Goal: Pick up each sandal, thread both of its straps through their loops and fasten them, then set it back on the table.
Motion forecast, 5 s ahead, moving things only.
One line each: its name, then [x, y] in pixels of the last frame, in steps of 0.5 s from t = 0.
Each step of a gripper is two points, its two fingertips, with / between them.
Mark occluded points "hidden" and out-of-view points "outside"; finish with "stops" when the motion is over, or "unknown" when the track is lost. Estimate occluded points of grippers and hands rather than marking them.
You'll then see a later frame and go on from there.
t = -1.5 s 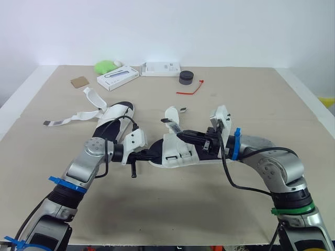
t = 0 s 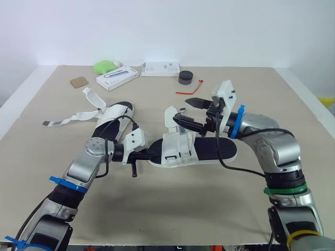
right gripper: [173, 118]/[185, 101] [175, 119]/[182, 110] [176, 121]/[178, 120] [179, 121]/[181, 121] [182, 122]/[184, 122] [183, 121]/[188, 119] [182, 115]/[192, 109] [176, 111]/[187, 106] [166, 108]/[175, 108] [163, 104]/[167, 105] [162, 104]/[164, 104]

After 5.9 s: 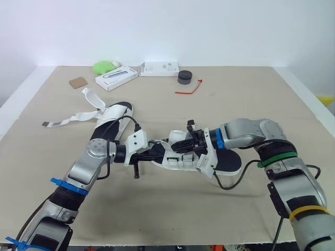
black and white strapped sandal: [194, 155] [195, 155] [194, 155] [194, 155] [195, 155] [195, 152] [192, 147] stops
right gripper: [172, 148]/[171, 146] [171, 143]/[170, 141] [173, 145]/[169, 134] [175, 163]/[170, 137] [170, 184]/[171, 160] [164, 182]/[171, 166] [163, 177]/[170, 165] [165, 160]/[167, 159] [166, 137]/[167, 136] [167, 140]/[169, 139] [167, 141]/[169, 140]

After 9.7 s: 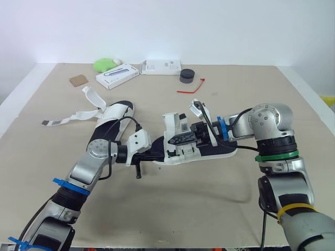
right gripper: [167, 142]/[169, 141] [168, 143]/[170, 142] [169, 144]/[170, 143] [169, 144]/[170, 143] [169, 147]/[171, 146] [169, 152]/[171, 151] [165, 144]/[169, 141] [165, 140]/[168, 138] [167, 140]/[170, 137] [164, 139]/[170, 134] [165, 141]/[172, 136]

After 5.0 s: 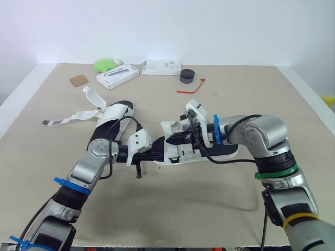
right gripper: [165, 141]/[172, 136] [166, 150]/[174, 141] [167, 149]/[174, 142] [169, 152]/[175, 144] [168, 155]/[175, 144] [166, 144]/[172, 137] [167, 146]/[171, 142] [168, 154]/[174, 143] [185, 159]/[188, 143] [177, 180]/[183, 164] [171, 180]/[180, 165]

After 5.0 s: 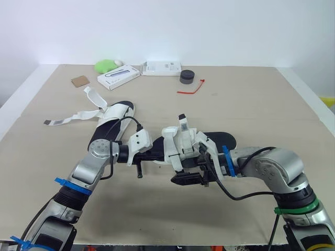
right gripper: [171, 180]/[180, 165] [174, 186]/[180, 176] [177, 192]/[180, 187] [180, 193]/[179, 188] [180, 185]/[174, 175] [181, 178]/[170, 162] [178, 176]/[167, 164] [174, 175]/[170, 172] [173, 163]/[172, 162] [173, 149]/[173, 148] [172, 135]/[174, 134]

